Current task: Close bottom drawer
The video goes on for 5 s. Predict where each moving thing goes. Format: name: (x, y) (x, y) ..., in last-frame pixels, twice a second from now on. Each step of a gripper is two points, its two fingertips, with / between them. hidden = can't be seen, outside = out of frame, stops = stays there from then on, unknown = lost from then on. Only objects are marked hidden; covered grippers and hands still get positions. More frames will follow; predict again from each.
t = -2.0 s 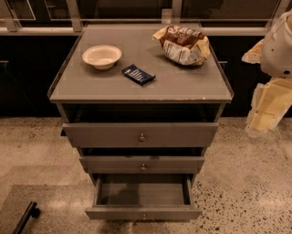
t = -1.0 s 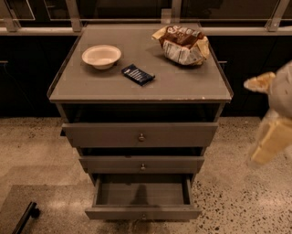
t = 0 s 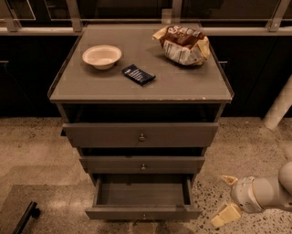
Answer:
robot gripper with yellow fingers: (221, 177)/(213, 224) (222, 183)/(213, 227) (224, 199)/(213, 232) (210, 212)/(201, 232) (201, 223)/(196, 232) (198, 226)/(197, 232) (197, 226)/(197, 230) (194, 219)/(194, 223) (192, 213)/(192, 216) (190, 215)/(190, 218) (188, 216)/(188, 219)

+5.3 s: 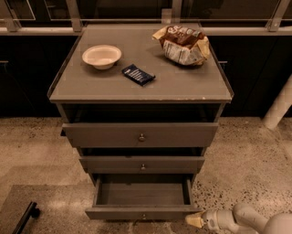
gray wooden drawer with knob: (144, 197) (144, 196) (144, 194) (144, 192) (144, 190) (144, 190) (144, 189) (144, 186) (144, 184) stops
robot gripper with yellow fingers: (186, 217)/(186, 220) (184, 215)/(184, 219) (181, 211)/(181, 214) (179, 208)/(179, 210) (177, 202)/(177, 204) (177, 201)/(177, 203) (176, 198)/(176, 201) (176, 194)/(176, 196) (176, 188)/(176, 191) (175, 187)/(175, 190) (178, 190)/(178, 193)

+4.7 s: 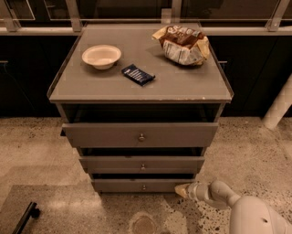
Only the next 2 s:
robot gripper with yellow fingers: (175, 187)/(175, 190) (179, 191)/(179, 194) (181, 193)/(181, 196) (183, 191)/(179, 198) (190, 186)/(173, 203)

